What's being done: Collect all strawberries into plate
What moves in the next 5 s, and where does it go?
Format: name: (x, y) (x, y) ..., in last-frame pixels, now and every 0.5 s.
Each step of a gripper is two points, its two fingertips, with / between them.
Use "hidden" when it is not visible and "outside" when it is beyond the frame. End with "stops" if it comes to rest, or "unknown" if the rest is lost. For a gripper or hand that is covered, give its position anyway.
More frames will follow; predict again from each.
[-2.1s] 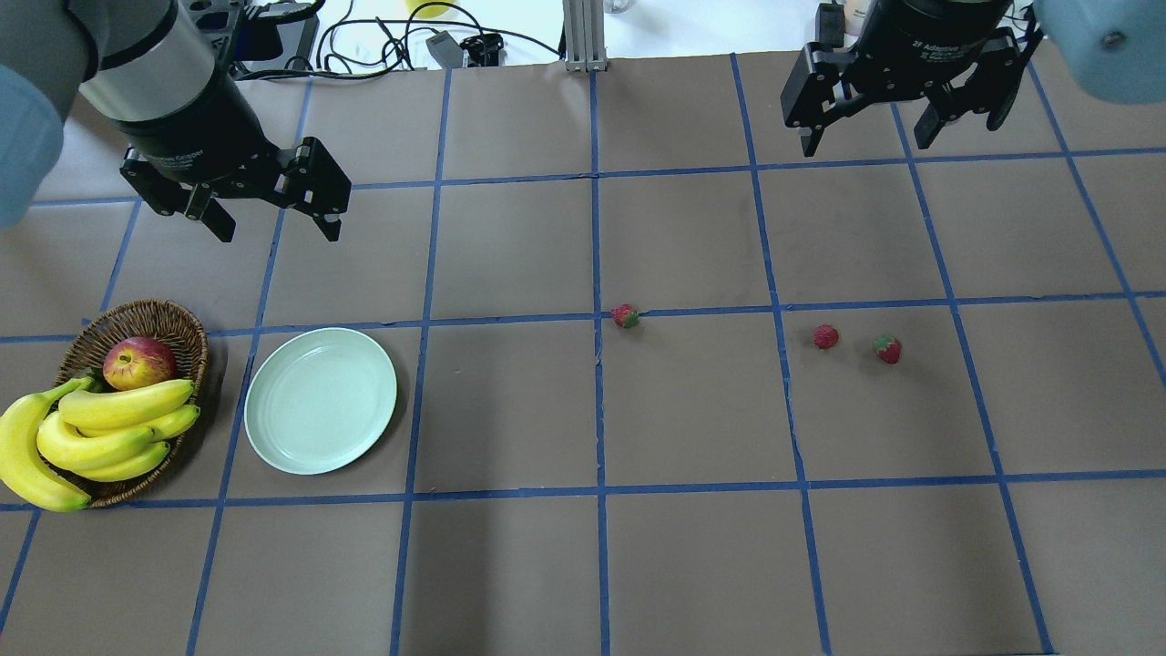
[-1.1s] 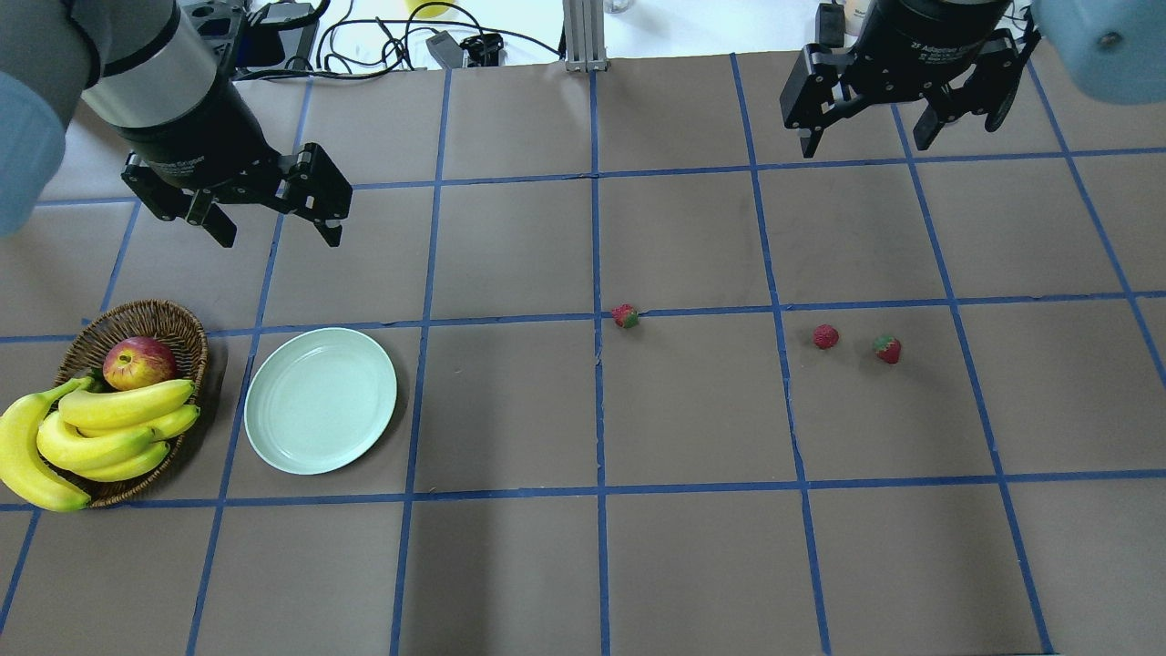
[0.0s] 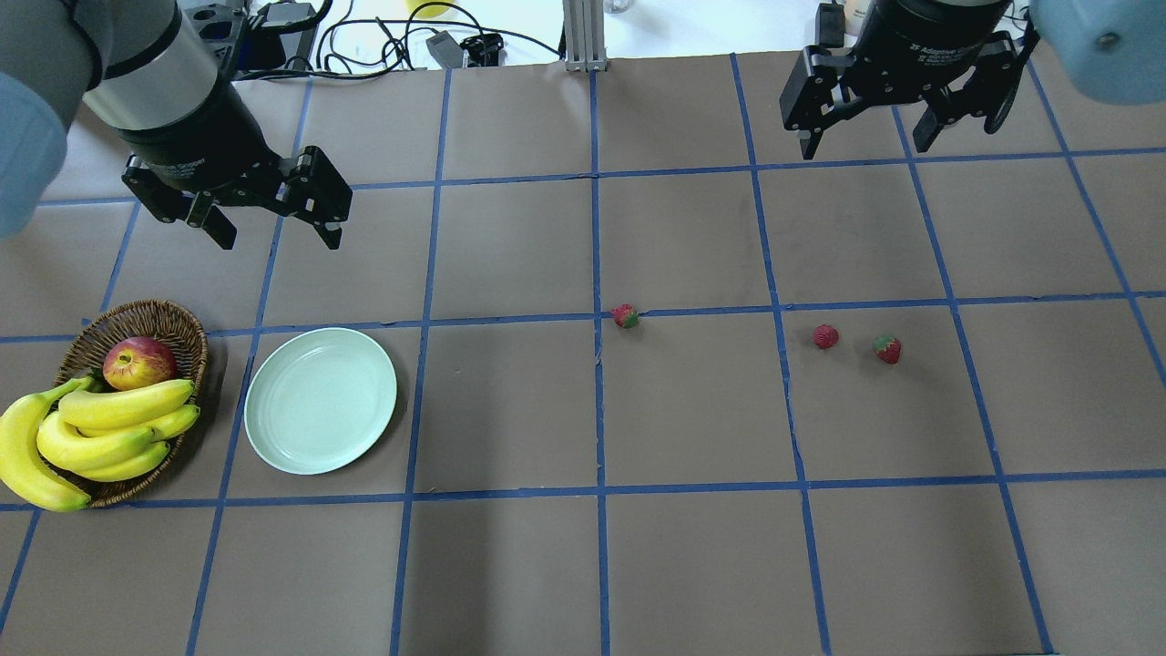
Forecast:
red strawberry with green top: (625, 317) (625, 317) (625, 317) (625, 317) (625, 317) (625, 317) (625, 317) (625, 317) (624, 315) (580, 329) (517, 366)
robot's right gripper: (810, 150)/(914, 143) (810, 150)/(914, 143) (810, 150)/(915, 144) (809, 150)/(913, 143) (723, 153)/(814, 148) (617, 221)/(689, 221) (608, 282)/(670, 285) (608, 307)/(661, 310) (613, 313)/(639, 315) (555, 325)/(578, 329) (497, 376)/(522, 380)

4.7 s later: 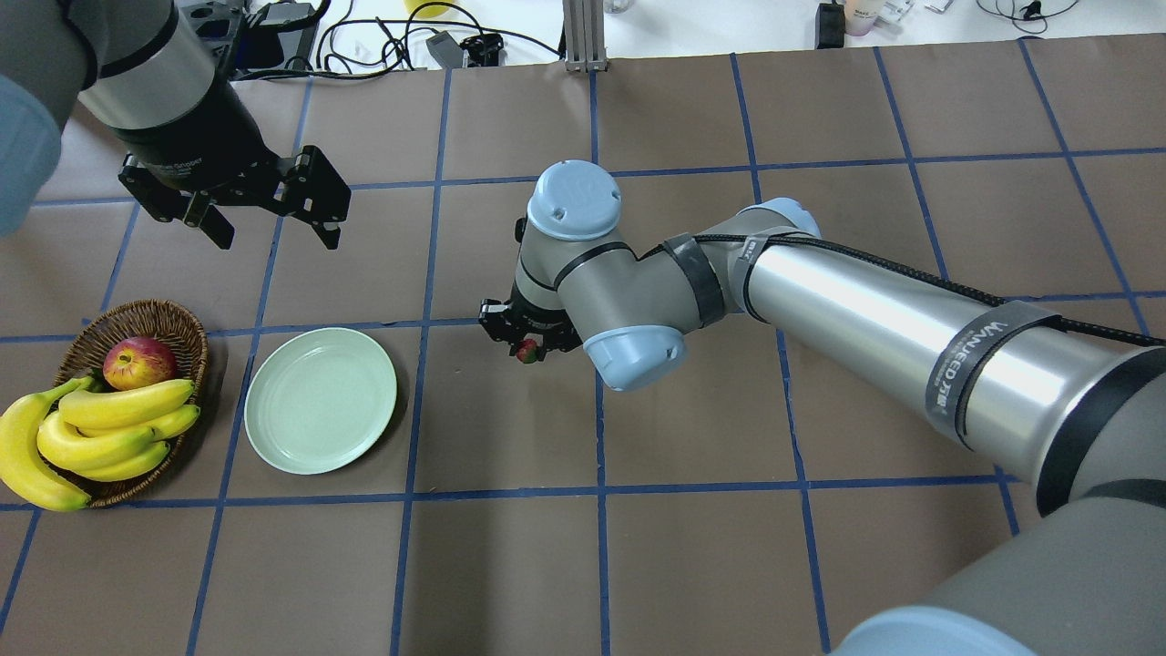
red strawberry with green top: (528, 348) (507, 381) (487, 393) stops
small round red strawberry: hidden hidden (825, 337) (825, 337) (825, 337) (825, 337) (825, 337) (821, 334) (786, 321) (701, 321) (581, 349)
robot's right gripper: (515, 352)/(539, 356) (490, 381)/(522, 387) (505, 349)/(571, 358) (630, 277)/(699, 286) (747, 271)/(816, 272) (799, 313)/(864, 312) (799, 341)/(856, 339) (810, 342)/(831, 342) (805, 320)/(827, 320) (670, 326)/(692, 330) (552, 359)/(573, 362)

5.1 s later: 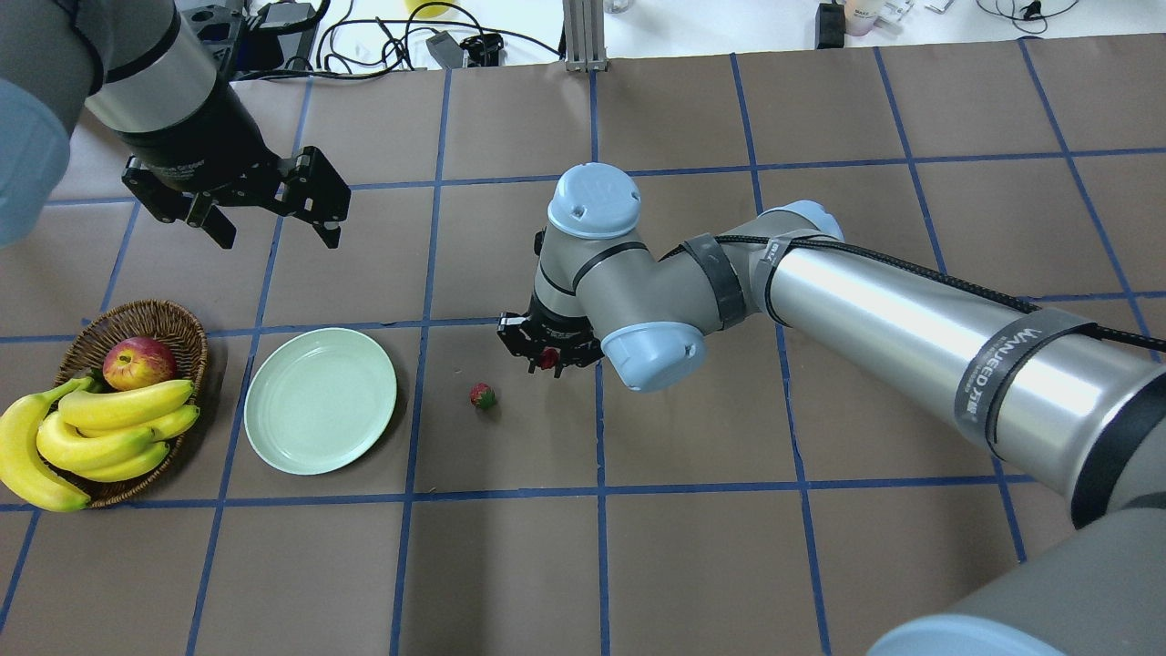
small round red strawberry: (547, 357) (532, 370) stops
red strawberry with green top: hidden hidden hidden (887, 350) (887, 350) (887, 350) (887, 347) (887, 340) (887, 334) (711, 349) (609, 348)
robot's right gripper: (539, 365)/(560, 368) (519, 377)/(541, 382) (536, 340)/(599, 352) (668, 263)/(736, 273) (806, 265)/(879, 264) (855, 324)/(921, 320) (861, 355)/(913, 350) (874, 350)/(902, 347) (853, 333)/(877, 334) (693, 351)/(716, 355) (545, 347)/(568, 354)

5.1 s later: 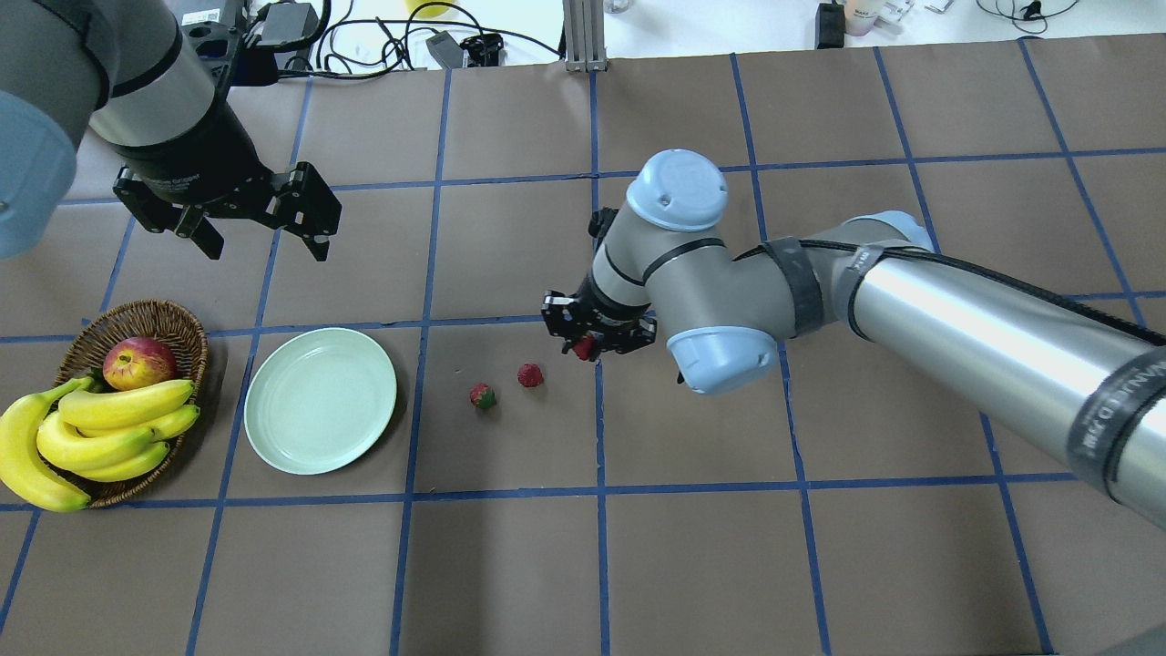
red strawberry with green top: (585, 346) (513, 347) (511, 353) stops
robot's left gripper: (226, 254)/(322, 253) (226, 255)/(322, 253) (227, 256)/(323, 255) (234, 262)/(328, 260) (241, 269)/(332, 266) (298, 277)/(379, 255) (374, 294)/(440, 257) (433, 320)/(486, 277) (476, 343)/(522, 299) (493, 364)/(536, 321) (511, 369)/(538, 340)
robot's right gripper: (521, 347)/(543, 355) (495, 347)/(516, 356) (486, 349)/(529, 365) (480, 322)/(544, 345) (523, 287)/(598, 307) (664, 251)/(752, 260) (713, 182)/(812, 186) (731, 174)/(833, 175) (732, 151)/(832, 152) (753, 128)/(855, 132) (759, 131)/(861, 134)

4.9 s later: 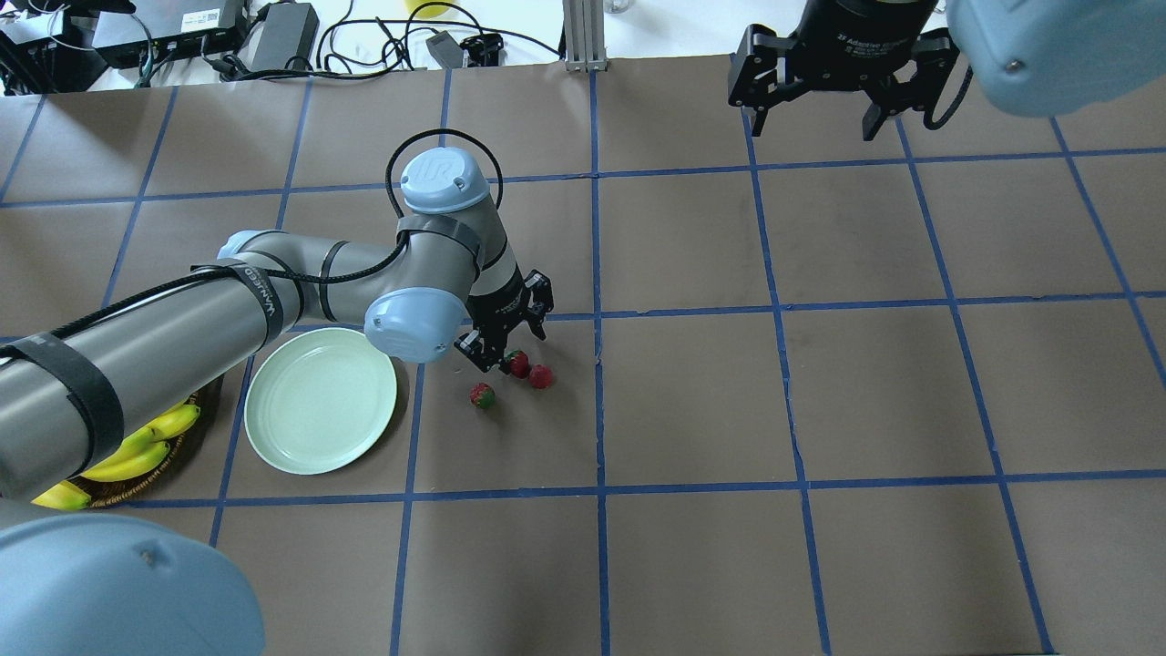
red strawberry with green top: (516, 364) (512, 349) (462, 335) (363, 334) (306, 351) (273, 373) (282, 376) stops
robot's left gripper: (503, 370)/(540, 332) (516, 357)/(531, 343) (458, 341)/(478, 331) (357, 331)/(381, 323) (277, 368)/(302, 362) (266, 382)/(294, 375) (280, 366)/(350, 348) (402, 378)/(462, 343) (439, 391)/(494, 351) (444, 411)/(497, 372) (457, 419)/(503, 383)
robot's right gripper: (760, 128)/(862, 131) (758, 145)/(858, 142) (754, 151)/(854, 147) (744, 154)/(842, 151) (743, 154)/(842, 151) (744, 160)/(843, 157) (744, 167)/(844, 164) (744, 167)/(843, 164) (744, 167)/(844, 164) (748, 155)/(848, 152) (752, 146)/(851, 143)

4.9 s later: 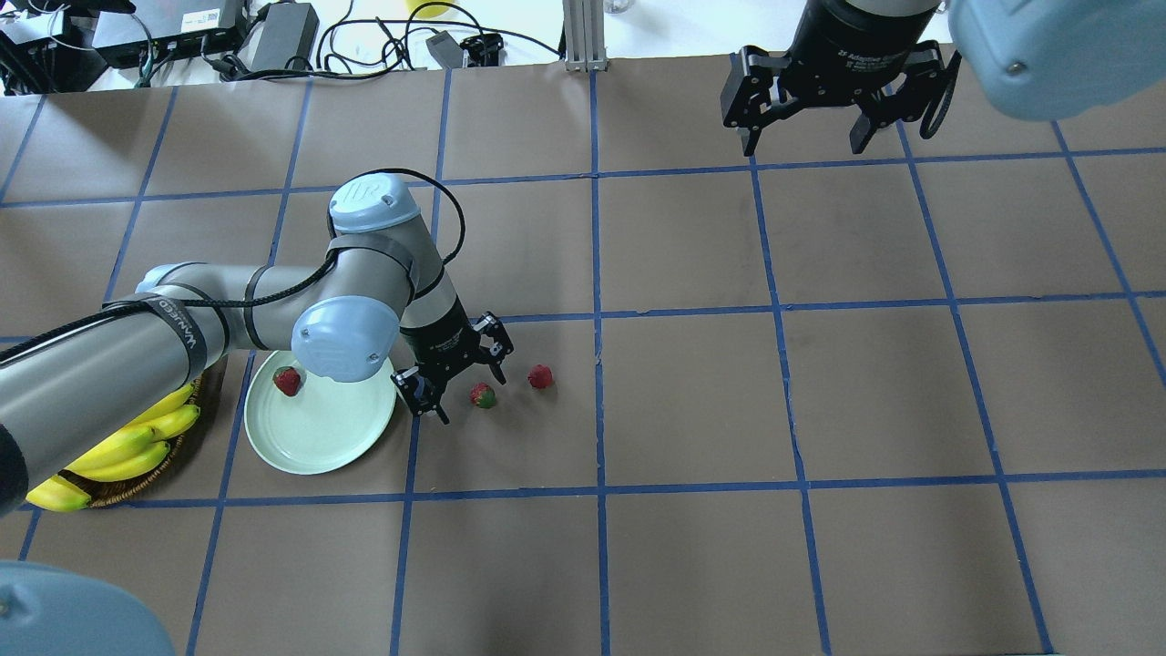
red strawberry with green top: (483, 395) (472, 389) (421, 339) (361, 334) (327, 362) stops
robot's left gripper: (451, 419)/(500, 382) (476, 408)/(494, 393) (435, 357)/(454, 345) (350, 341)/(372, 332) (318, 383)/(340, 374) (303, 390)/(348, 375) (314, 383)/(382, 357) (376, 358)/(438, 323) (439, 337)/(495, 295) (474, 344)/(529, 304) (496, 375)/(548, 336)

